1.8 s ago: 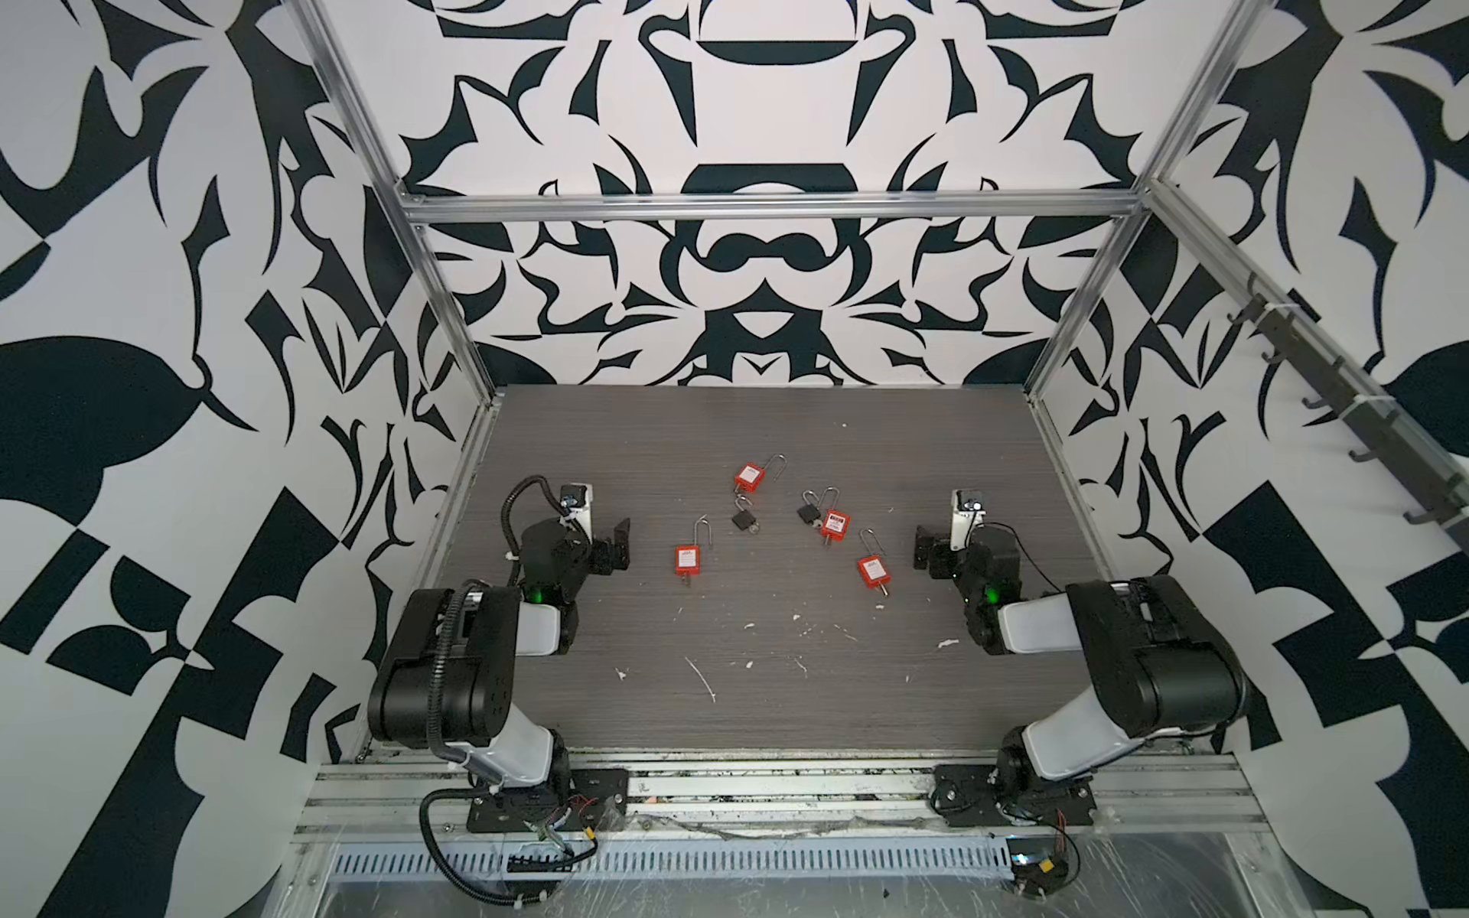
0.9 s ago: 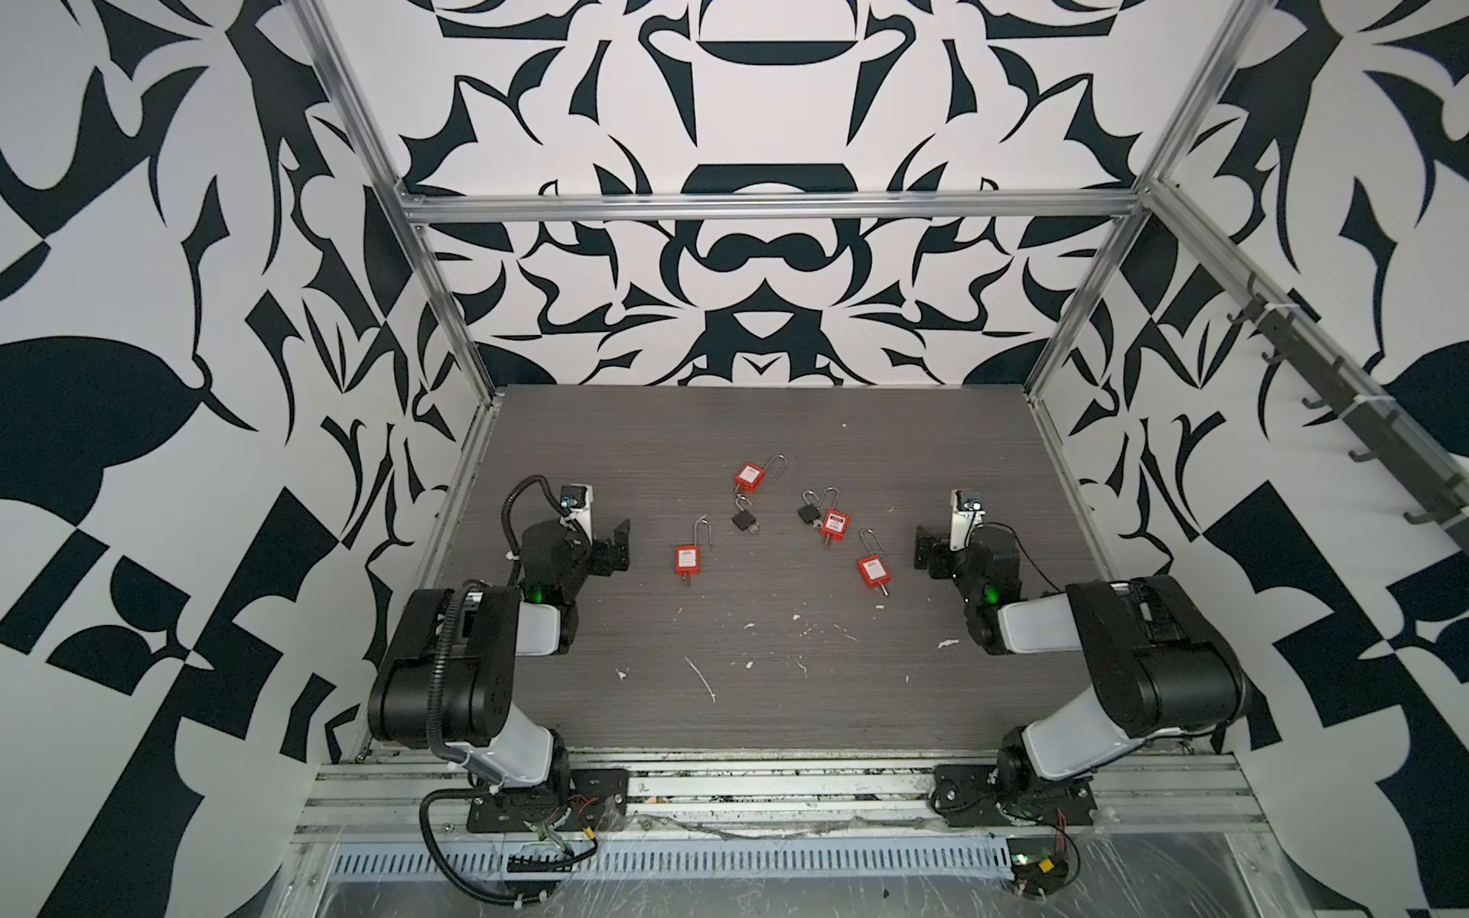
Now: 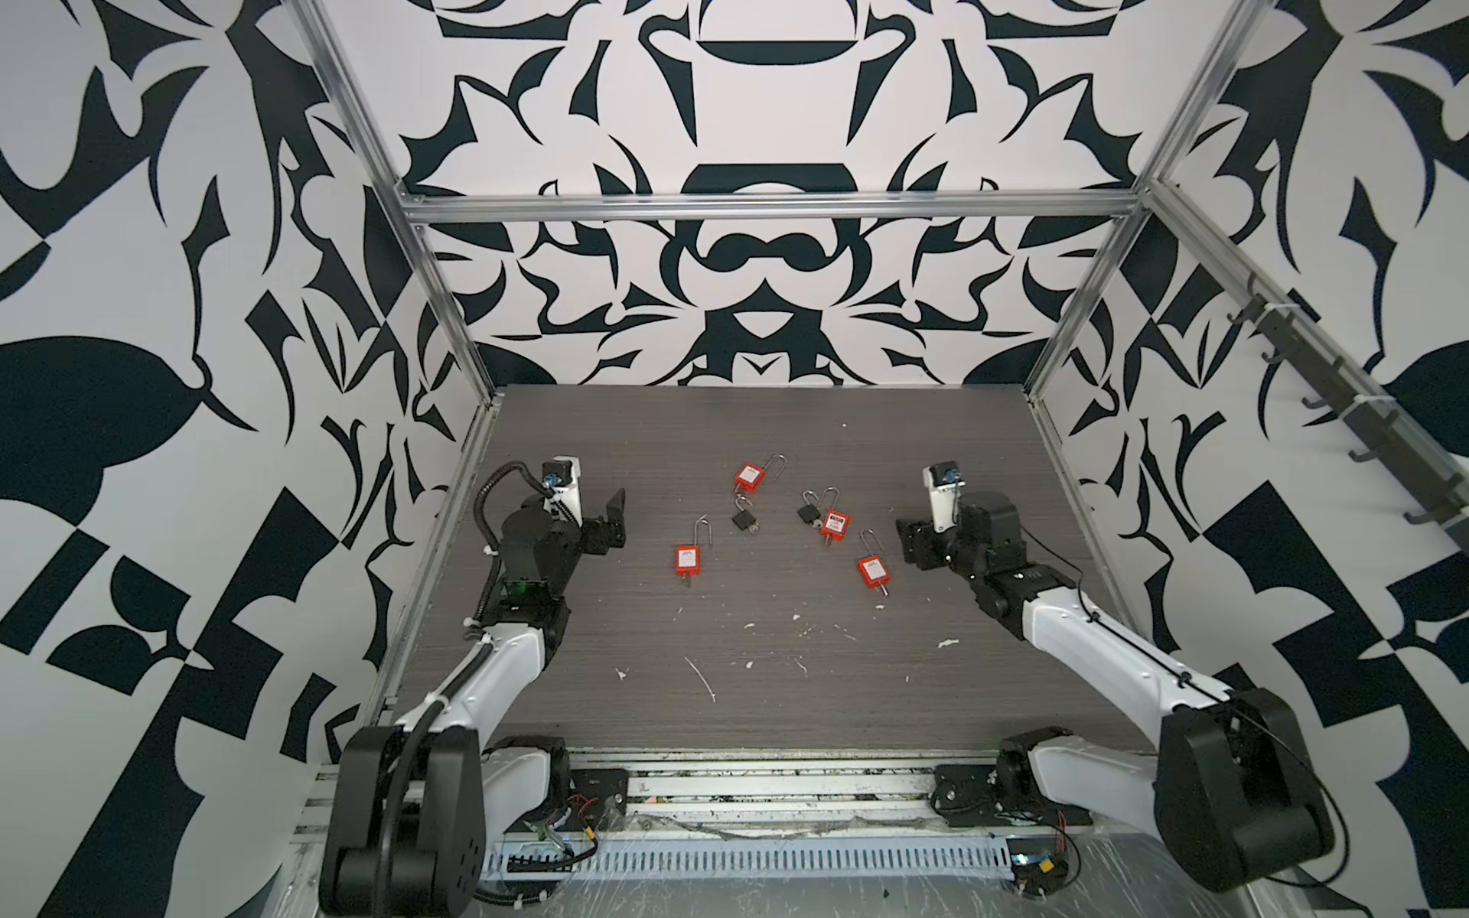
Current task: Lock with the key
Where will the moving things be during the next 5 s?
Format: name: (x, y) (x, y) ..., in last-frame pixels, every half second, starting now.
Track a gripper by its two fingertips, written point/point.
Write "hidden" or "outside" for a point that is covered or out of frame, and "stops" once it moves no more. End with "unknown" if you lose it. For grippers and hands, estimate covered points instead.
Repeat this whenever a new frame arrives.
red padlock: (872, 569) hidden hidden (872, 569) (863, 566) (838, 569) (817, 607) (804, 609) (795, 610) (792, 609) (805, 614)
robot's left gripper: (565, 486)/(622, 491) (648, 502)/(693, 517) (661, 515)/(705, 531) (660, 508)/(705, 527) (666, 502)/(710, 522) (716, 520)/(741, 555) (752, 555)/(755, 587) (758, 568)/(758, 600) (752, 569)/(754, 595) (755, 590)/(755, 591) (760, 594)/(760, 595)
robot's right gripper: (898, 524)/(938, 516) (857, 565)/(894, 557) (857, 570)/(892, 564) (862, 571)/(889, 566) (853, 566)/(873, 559) (838, 589)/(851, 570) (819, 627)/(826, 603) (803, 630)/(809, 605) (793, 627)/(797, 600) (793, 624)/(797, 597) (801, 626)/(805, 571)

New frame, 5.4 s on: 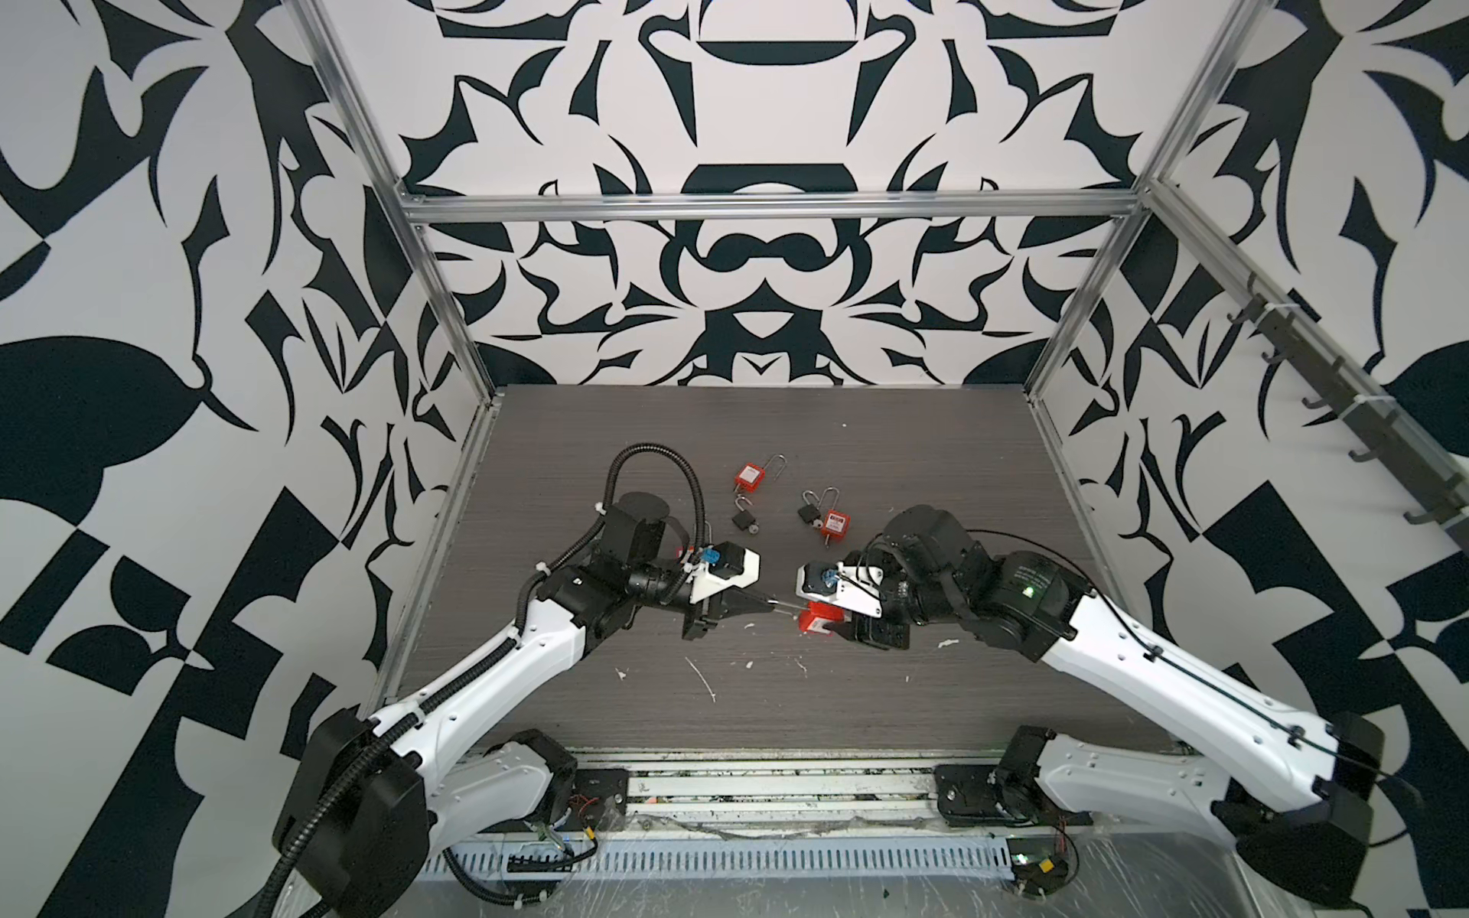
robot's left gripper: (773, 605)/(773, 606) (782, 609)/(782, 611) (795, 616)/(795, 617) (799, 611)/(799, 612) stops
robot's right gripper: (825, 626)/(829, 582) (824, 625)/(824, 608) (822, 630)/(822, 614) (822, 624)/(822, 609) (824, 624)/(826, 585) (867, 619)/(872, 589) (850, 610)/(855, 585) (872, 617)/(877, 589) (872, 629)/(875, 606) (864, 625)/(864, 623) (863, 620)/(863, 618)

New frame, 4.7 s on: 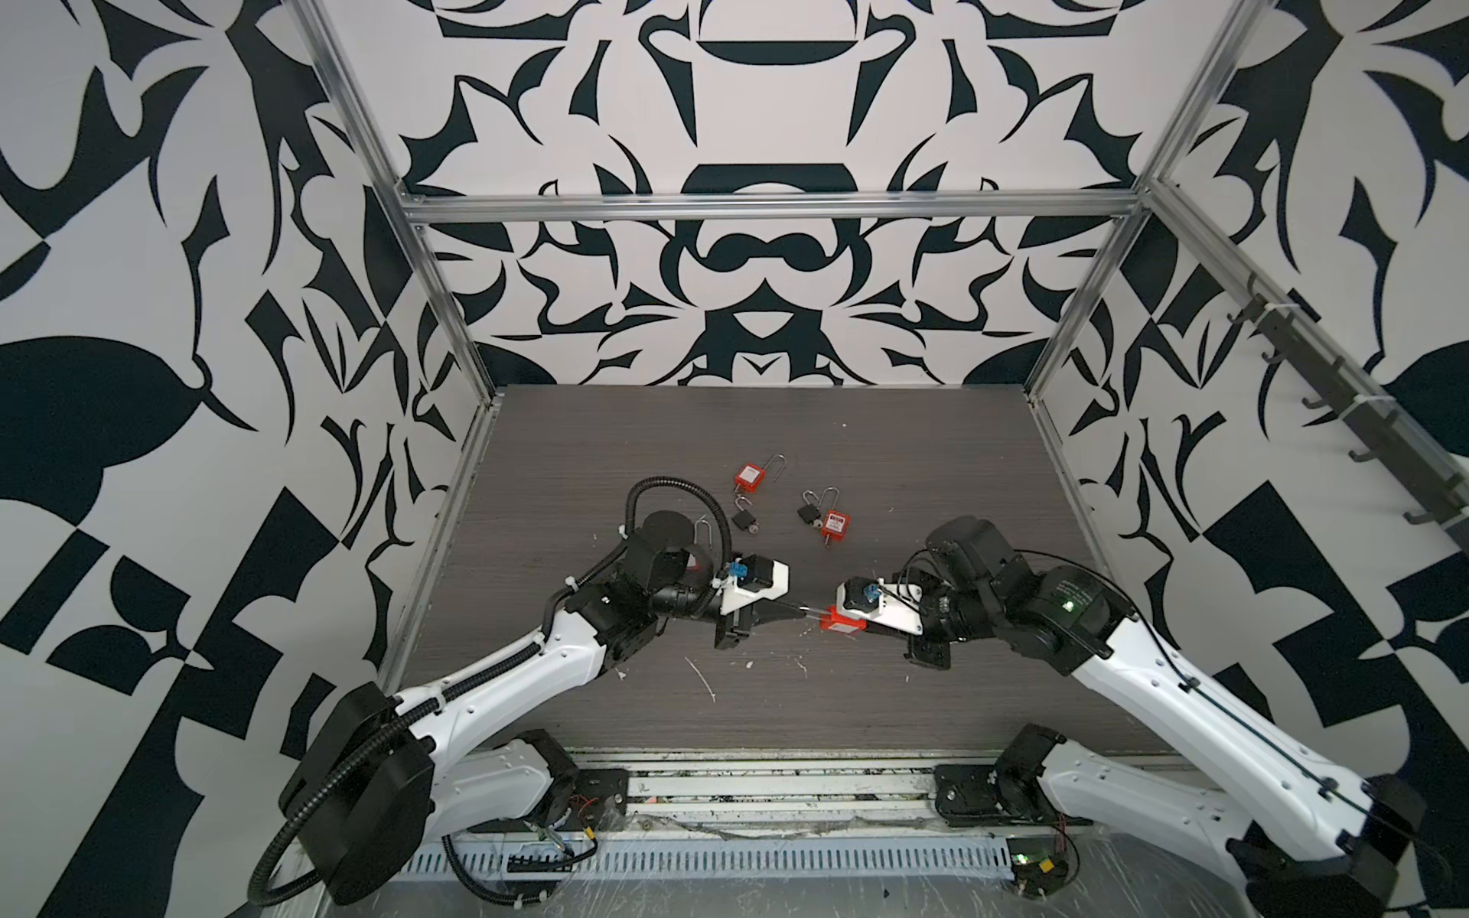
red padlock: (842, 620) (824, 607) (827, 590) (850, 602) (868, 621) (890, 624) (904, 624) stops
robot's left gripper: (803, 608)/(803, 609) (787, 600)/(787, 601) (798, 576)/(798, 577) (831, 580)/(831, 581) (856, 596)/(856, 597) (874, 603)/(874, 603) (891, 595)/(892, 599) (882, 560)/(888, 577) (782, 530)/(794, 549) (732, 528)/(751, 558) (729, 531)/(750, 563)
robot's right gripper: (865, 626)/(865, 625) (876, 623)/(876, 622) (906, 588)/(907, 587) (943, 561)/(944, 560) (940, 571)/(941, 570) (930, 577)/(931, 577) (929, 569)/(930, 569) (928, 554)/(929, 554) (918, 544)/(919, 544) (909, 574)/(910, 574) (910, 592)/(911, 592)

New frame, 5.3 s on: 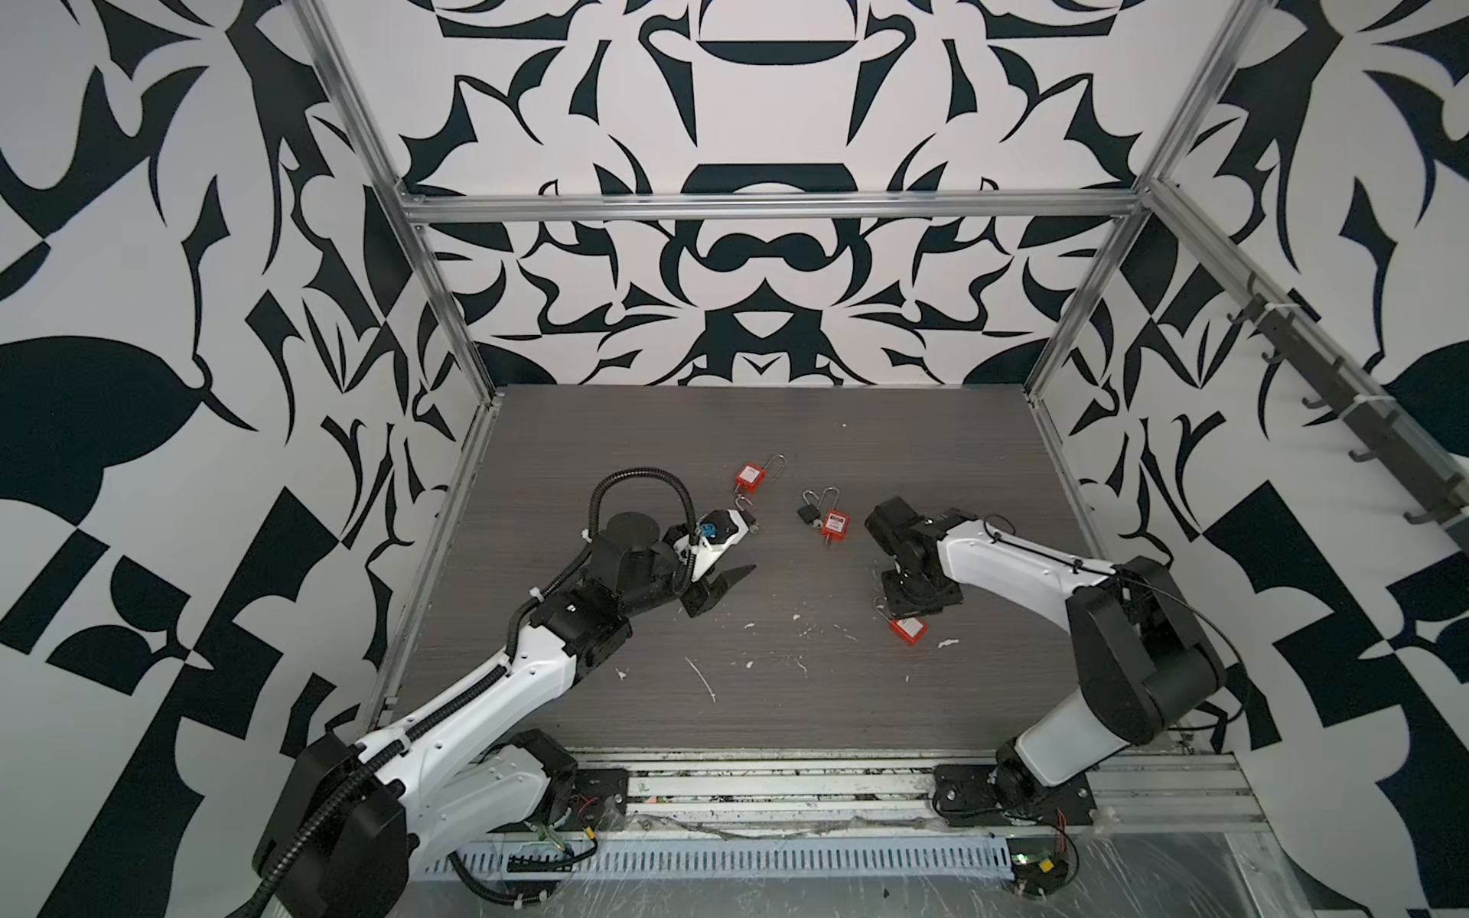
red padlock: (833, 526) (833, 526) (833, 526) (833, 526) (833, 526) (833, 526) (831, 532) (830, 538) (819, 552) (806, 568) (806, 569)
robot's left gripper: (733, 534)/(752, 565) (742, 546)/(758, 579) (747, 545)/(763, 578) (751, 544)/(767, 578) (750, 524)/(774, 558) (735, 506)/(775, 549) (727, 491)/(772, 528) stops
robot's right gripper: (919, 607)/(920, 607) (926, 632)/(927, 632) (918, 629)/(919, 629) (918, 624)/(924, 624) (911, 616)/(929, 614) (867, 567)/(892, 564) (826, 509)/(851, 507) (811, 512)/(831, 513) (815, 544)/(836, 546) (795, 564)/(817, 562) (785, 564)/(805, 552)

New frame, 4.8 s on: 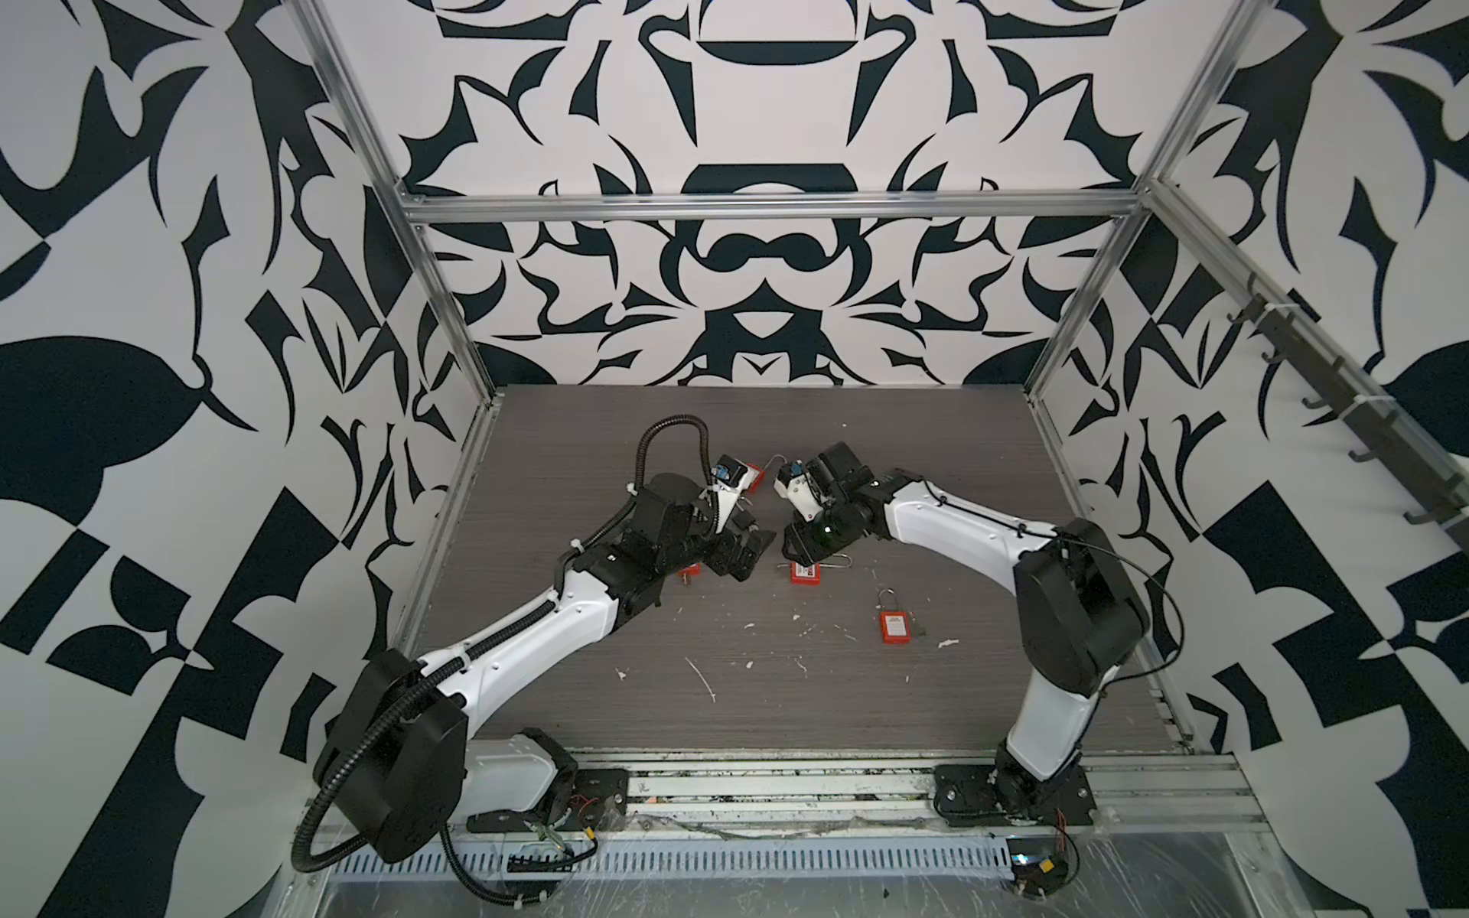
robot's left gripper: (726, 499)/(772, 534) (719, 498)/(767, 534) (721, 499)/(768, 536) (722, 499)/(769, 536) (718, 503)/(765, 540) (718, 502)/(765, 540) (717, 511)/(762, 548) (721, 533)/(751, 570) (761, 560)/(770, 590) (774, 568)/(780, 594) (781, 573)/(786, 594)
robot's right gripper: (786, 553)/(806, 542) (782, 571)/(802, 558) (792, 578)/(814, 563) (799, 588)/(808, 558) (798, 592)/(802, 561) (802, 593)/(806, 565) (805, 594)/(809, 571) (805, 583)/(808, 562) (806, 584)/(809, 561) (809, 594)/(811, 571) (807, 599)/(809, 575)

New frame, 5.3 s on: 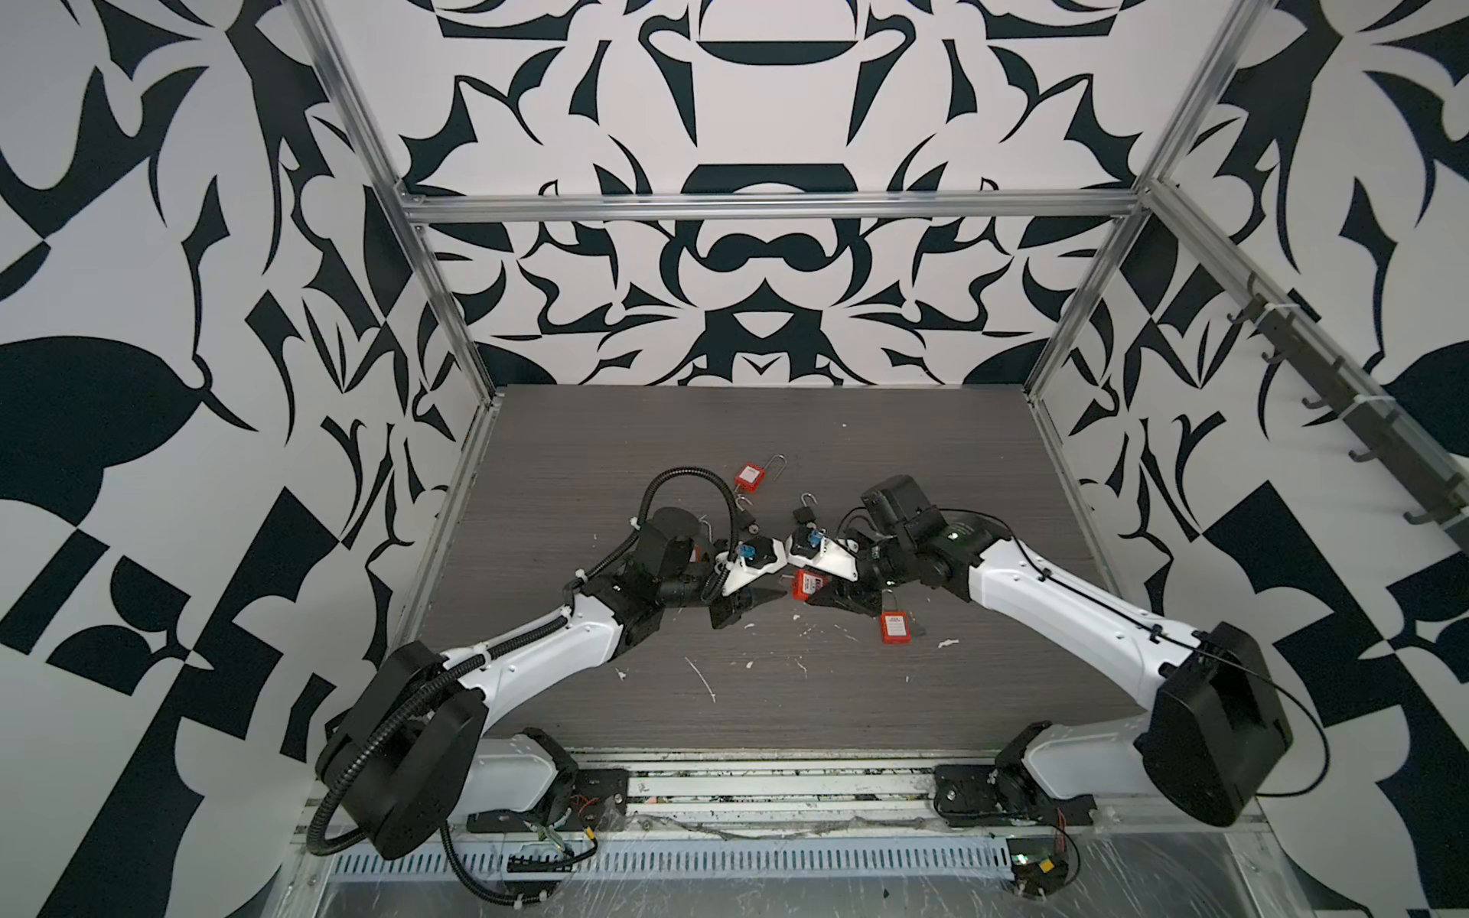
red padlock: (806, 583) (807, 596) (808, 612) (808, 622) (808, 622) (808, 622) (808, 622) (808, 622) hidden hidden (806, 615)
robot's left gripper: (779, 572)/(785, 593) (774, 578)/(780, 600) (714, 546)/(732, 567) (705, 546)/(724, 565) (709, 543)/(729, 563) (709, 538)/(729, 559) stops
robot's right gripper: (808, 601)/(810, 577) (808, 611)/(808, 587) (814, 629)/(812, 607) (813, 637)/(808, 611) (791, 593)/(809, 557) (795, 567)/(849, 598) (811, 585)/(846, 638) (806, 597)/(830, 641) (802, 605)/(823, 640) (799, 608)/(817, 627) (778, 601)/(804, 605)

